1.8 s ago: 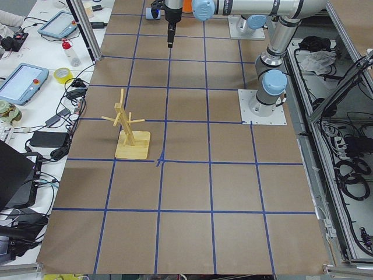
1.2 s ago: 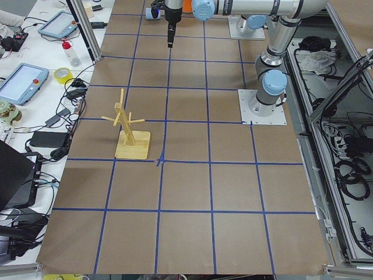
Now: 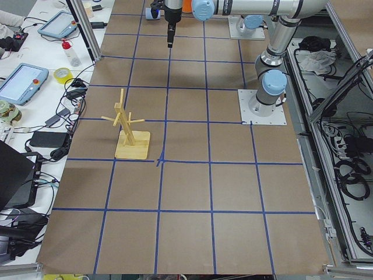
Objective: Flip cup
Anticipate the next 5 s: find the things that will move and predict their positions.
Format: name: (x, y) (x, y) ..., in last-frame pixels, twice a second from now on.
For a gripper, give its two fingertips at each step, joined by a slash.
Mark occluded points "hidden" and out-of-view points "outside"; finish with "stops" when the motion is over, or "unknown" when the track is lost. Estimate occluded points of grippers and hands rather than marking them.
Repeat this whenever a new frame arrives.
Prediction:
light blue cup: (153, 14) (153, 14) (153, 14) (151, 14) (150, 14) (149, 21) (152, 43) (156, 57) (160, 60) (161, 61) (162, 62)
robot's right gripper: (156, 4)/outside (150, 12)/(151, 6) (151, 17)/(152, 10) (152, 20)/(153, 14) (151, 18)/(151, 13) (150, 28)/(147, 23) (158, 50)/(150, 45) (162, 62)/(152, 59) (166, 63)/(155, 62) (167, 64)/(156, 63) (170, 63)/(156, 62)

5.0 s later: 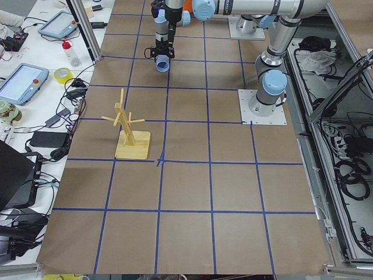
robot's left gripper: (170, 48)/(172, 36) (170, 47)/(172, 36) (171, 47)/(172, 36) (170, 50)/(171, 36) (166, 56)/(165, 40) (164, 65)/(163, 49) (163, 69)/(161, 54) (163, 66)/(160, 53) (160, 63)/(158, 51) (156, 56)/(156, 55) (152, 52)/(152, 51)
robot's right gripper: (170, 63)/(156, 62) (169, 56)/(156, 55) (169, 28)/(155, 25) (178, 2)/outside outside outside outside outside outside outside outside

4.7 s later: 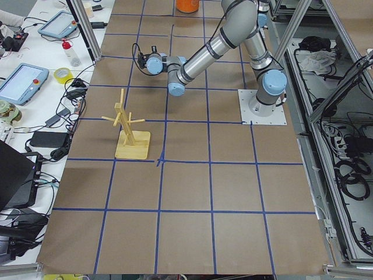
light blue cup: (159, 60) (152, 67) (146, 75) (139, 82) (129, 86) (131, 90) (133, 93) (133, 94) stops
robot's left gripper: (156, 55)/(155, 54) (149, 50)/(149, 49) (145, 59)/(145, 58) (138, 74)/(138, 74) (128, 78)/(128, 78) (131, 83)/(132, 83) (133, 85)/(133, 84) (132, 86)/(133, 85) (133, 89)/(135, 81) (145, 77)/(146, 67) (161, 53)/(162, 43)

